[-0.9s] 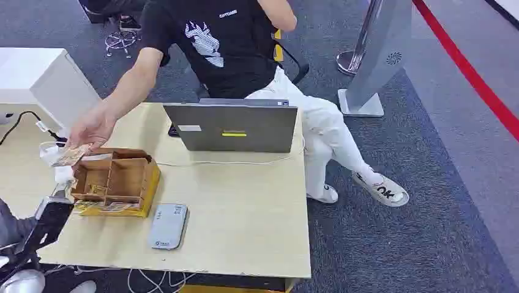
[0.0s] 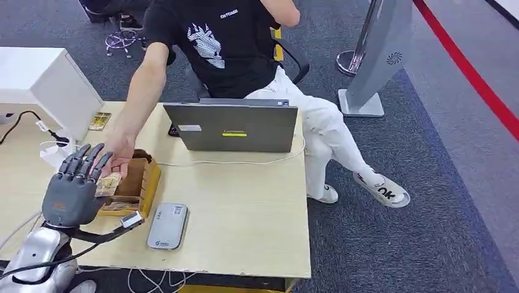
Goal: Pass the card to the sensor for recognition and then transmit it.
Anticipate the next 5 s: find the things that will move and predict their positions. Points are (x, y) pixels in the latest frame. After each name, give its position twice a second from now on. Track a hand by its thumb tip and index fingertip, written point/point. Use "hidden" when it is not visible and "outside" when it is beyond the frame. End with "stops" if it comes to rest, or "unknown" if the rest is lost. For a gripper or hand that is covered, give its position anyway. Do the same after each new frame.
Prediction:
beige printed card: (106, 185) (126, 192) (149, 206) (173, 223) (177, 229) (168, 218) (151, 177) (138, 143) (137, 136) (142, 132) (149, 133)
grey robot hand: (108, 197)/(111, 152) (128, 199)/(137, 183) (152, 211)/(161, 202) (176, 226)/(185, 217) (180, 231)/(189, 223) (171, 221)/(179, 212) (153, 180)/(161, 170) (141, 149)/(149, 137) (146, 149)/(154, 132) (167, 182)/(180, 156) (177, 234)/(191, 202)
human hand on the left: (104, 174)/(113, 176) (101, 181)/(115, 180) (100, 153)/(111, 157) (99, 116)/(105, 126) (85, 107)/(90, 116) (72, 115)/(79, 123) (78, 108)/(86, 121) (89, 122)/(78, 124) (118, 123)/(110, 126) (138, 127)/(134, 134) (147, 133)/(145, 143)

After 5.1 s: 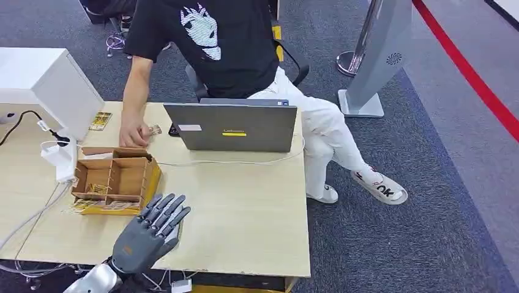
yellow printed card: (88, 206) hidden hidden hidden (88, 206) (88, 206) hidden hidden (95, 149) (95, 150) (103, 131)
thin white cable: (174, 165) (174, 167) (174, 167) (174, 166) (174, 166) (174, 166) (174, 165) (174, 161) (172, 138) (173, 154) (174, 144)
grey robot hand: (177, 240)/(190, 209) (128, 233)/(128, 194) (111, 232)/(110, 191) (114, 229)/(116, 189) (124, 224)/(129, 192) (123, 216)/(129, 197) (119, 207)/(125, 193) (113, 193)/(119, 183) (96, 154)/(100, 142) (101, 155)/(100, 129) (104, 160)/(99, 121)
human hand on the left: (148, 134)/(146, 144) (115, 140)/(86, 148) (108, 144)/(76, 151) (108, 146)/(79, 156) (109, 146)/(78, 157) (112, 146)/(78, 155) (112, 147)/(80, 155) (114, 144)/(81, 151) (123, 127)/(80, 127) (129, 142)/(95, 144) (111, 122)/(101, 128)

